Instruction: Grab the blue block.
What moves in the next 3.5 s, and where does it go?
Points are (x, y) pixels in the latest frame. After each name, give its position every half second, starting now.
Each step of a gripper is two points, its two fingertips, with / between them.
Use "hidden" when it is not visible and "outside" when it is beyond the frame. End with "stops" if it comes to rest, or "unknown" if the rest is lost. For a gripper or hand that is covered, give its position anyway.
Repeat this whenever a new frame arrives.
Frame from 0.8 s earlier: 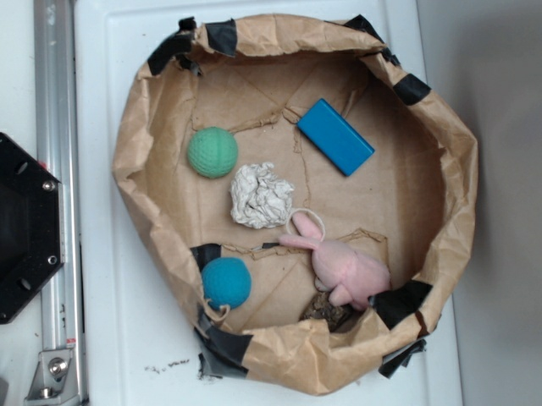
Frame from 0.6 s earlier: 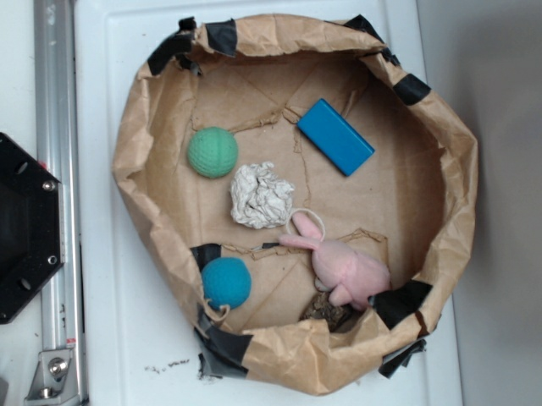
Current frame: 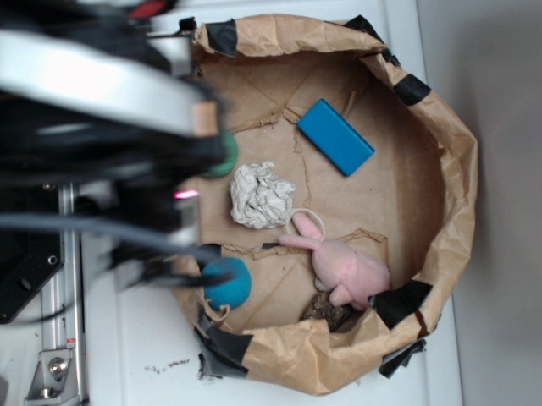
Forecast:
blue rectangular block: (335, 137) hidden (335, 137) (337, 138) (339, 139) (340, 139) (332, 129) (354, 138)
green ball: (212, 152) (212, 152) (212, 152) (210, 163) (207, 182) (204, 181) (207, 163) (210, 156)
robot's right gripper: (169, 106)/(171, 225) (332, 107)/(309, 196) (348, 93)/(319, 173) (353, 85)/(319, 158) (362, 91)/(329, 158) (358, 109)/(331, 160) (353, 91)/(331, 149) (342, 106)/(351, 188)

